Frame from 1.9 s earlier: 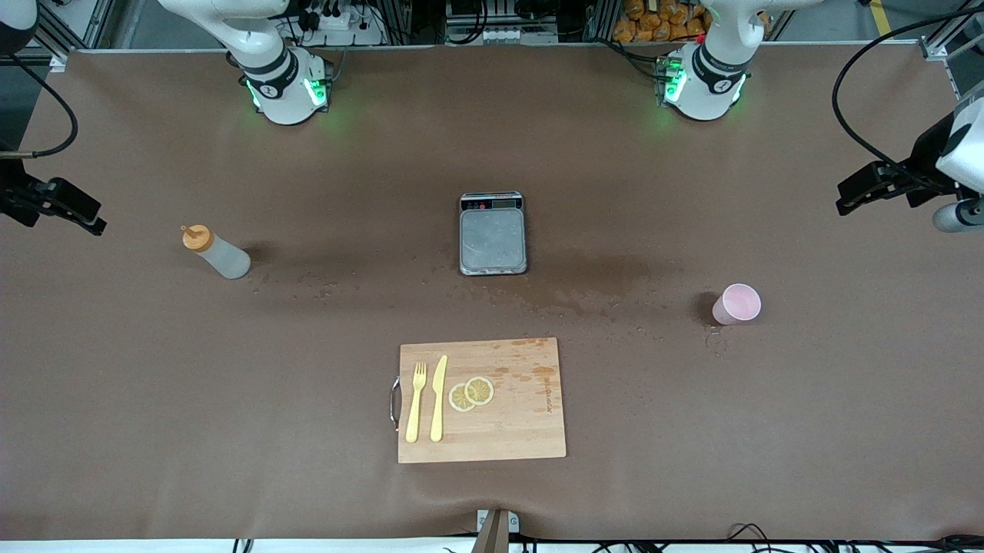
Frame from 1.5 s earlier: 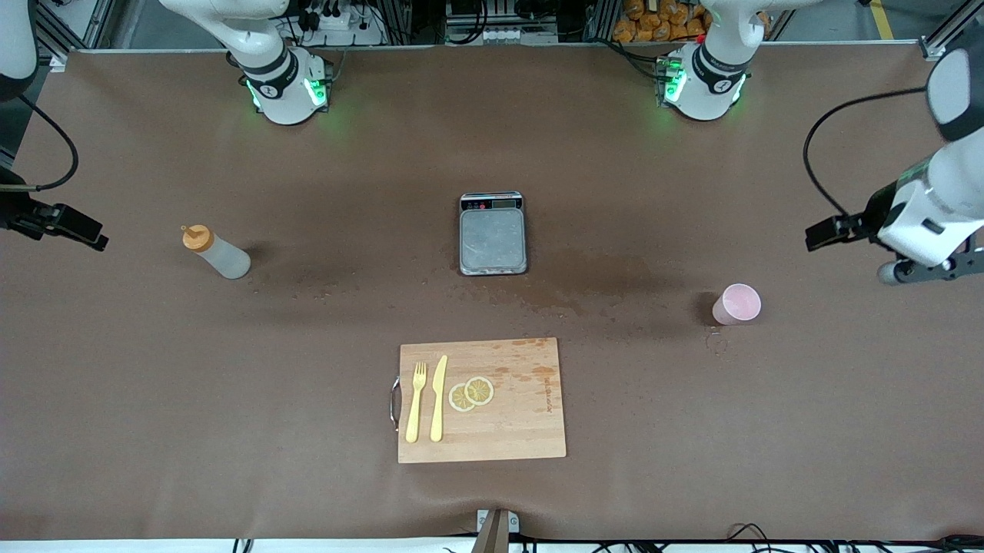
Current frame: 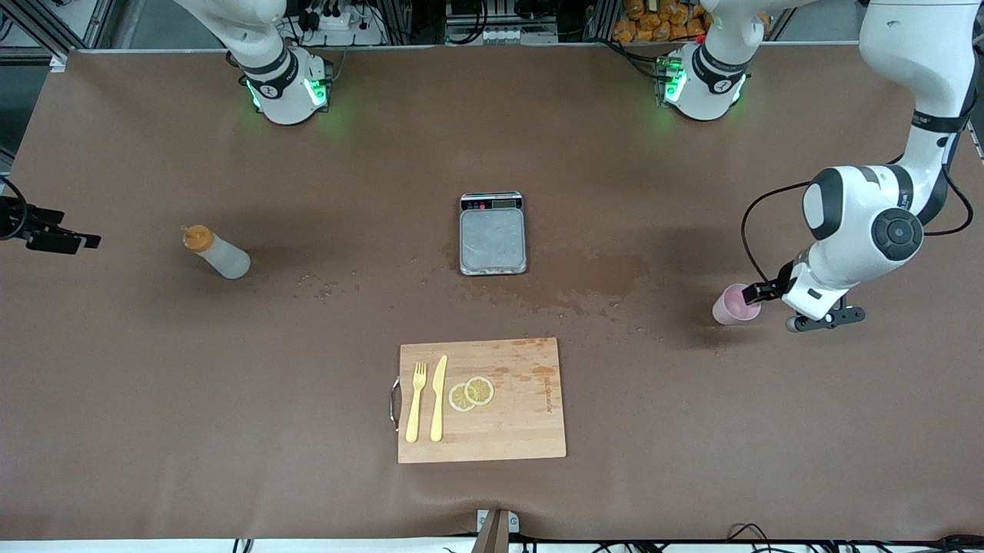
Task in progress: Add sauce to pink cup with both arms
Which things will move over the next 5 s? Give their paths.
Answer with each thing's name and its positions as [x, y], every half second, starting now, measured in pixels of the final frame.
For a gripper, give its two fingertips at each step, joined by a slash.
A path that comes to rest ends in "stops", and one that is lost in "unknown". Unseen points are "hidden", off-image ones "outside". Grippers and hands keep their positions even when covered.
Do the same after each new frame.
pink cup: [736, 304] [707, 298] [678, 292] [644, 283] [562, 252] [527, 238] [506, 236] [493, 235] stops
sauce bottle with orange cap: [220, 253] [220, 253] [220, 253] [220, 253] [220, 253] [220, 253] [219, 252] [208, 250] [200, 251] [202, 246] [212, 240]
robot's left gripper: [748, 302]/[782, 296] [751, 300]/[761, 299] [745, 302]/[747, 301] [659, 280]/[660, 280] [572, 242]/[573, 242] [536, 223]/[537, 223] [518, 230]/[519, 229] [508, 226]/[509, 225] [507, 228]/[508, 228] [498, 231]/[504, 228] [493, 245]/[528, 228]
robot's right gripper: [63, 219]/[97, 241] [95, 222]/[113, 250] [137, 233]/[142, 269] [166, 236]/[169, 271] [188, 235]/[195, 269] [209, 237]/[220, 270] [218, 237]/[226, 260] [212, 237]/[219, 256] [199, 240]/[208, 258] [205, 233]/[217, 251] [210, 227]/[223, 246]

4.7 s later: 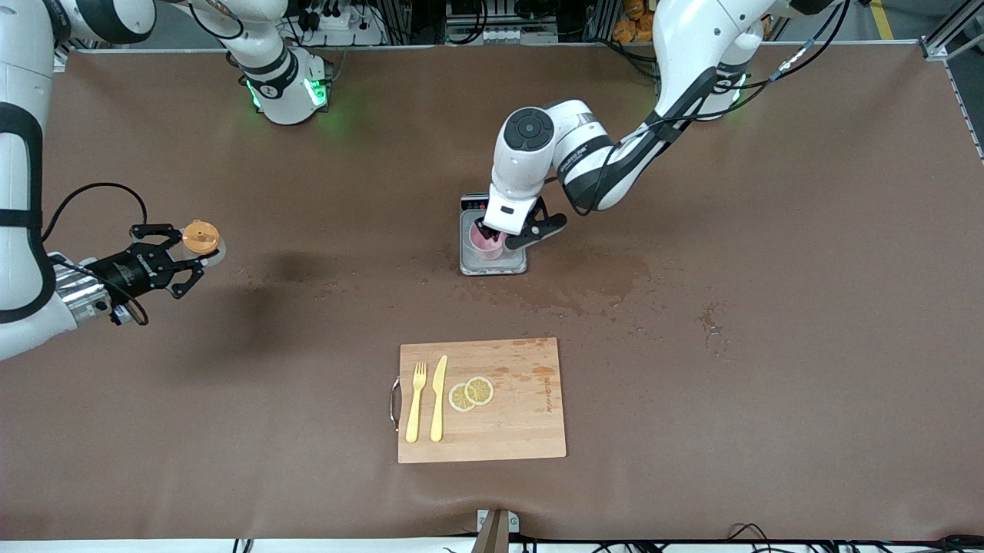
sauce bottle with orange cap: [204, 243] [218, 238] [249, 230] [290, 217] [329, 206] [355, 200] [397, 201] hidden hidden hidden hidden
robot's left gripper: [494, 237]/[512, 228] [524, 256]/[564, 233] [643, 297]/[693, 277] [746, 282]/[801, 267] [837, 242]/[897, 234] [831, 225]/[891, 217] stops
robot's right gripper: [205, 231]/[217, 249] [221, 223]/[233, 242] [247, 215]/[260, 235] [289, 201]/[298, 220] [325, 191]/[330, 210] [350, 184]/[352, 204] [390, 187]/[389, 206] [395, 187]/[392, 205] [390, 188]/[387, 206] [388, 192]/[385, 208] [380, 199]/[377, 216]

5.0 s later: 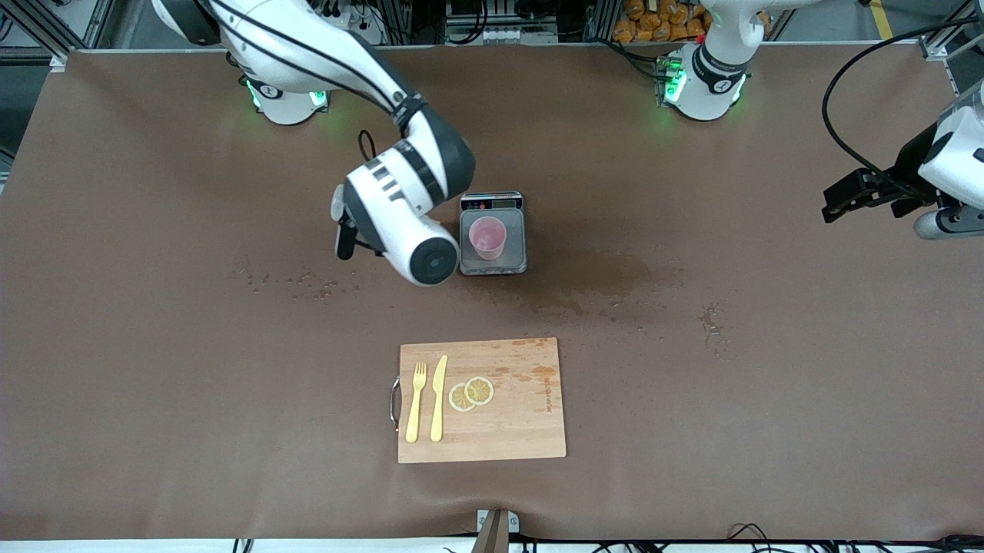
sauce bottle with orange cap: hidden [347, 227] [296, 221] [231, 216] [189, 216] [180, 224] [195, 239] [199, 248] [210, 252] [219, 253] [224, 253]
robot's right gripper: [379, 200]/[376, 216] [348, 206]/[348, 224] [282, 205]/[289, 222] [235, 202]/[247, 219] [185, 203]/[199, 218] [171, 214]/[183, 227] [194, 228]/[204, 240] [200, 237]/[207, 248] [212, 240]/[220, 251] [216, 239]/[228, 256] [203, 236]/[221, 262]

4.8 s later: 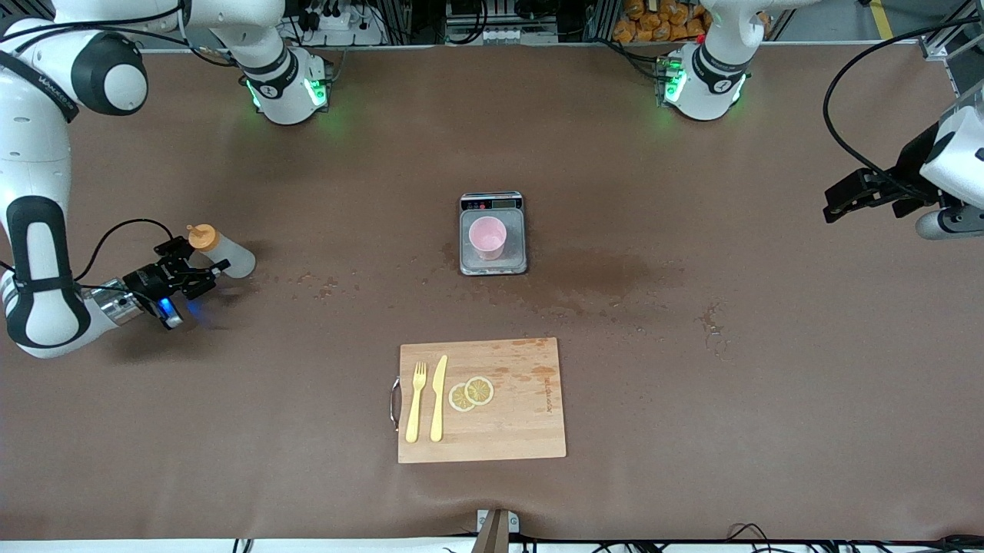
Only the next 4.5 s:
robot's right gripper: [211, 237]/[227, 260] [177, 232]/[201, 262] [147, 225]/[173, 257] [140, 216]/[172, 246] [119, 214]/[159, 241] [141, 216]/[186, 236] [130, 214]/[180, 224] [66, 216]/[126, 220] [35, 223]/[100, 227] [37, 223]/[100, 229]

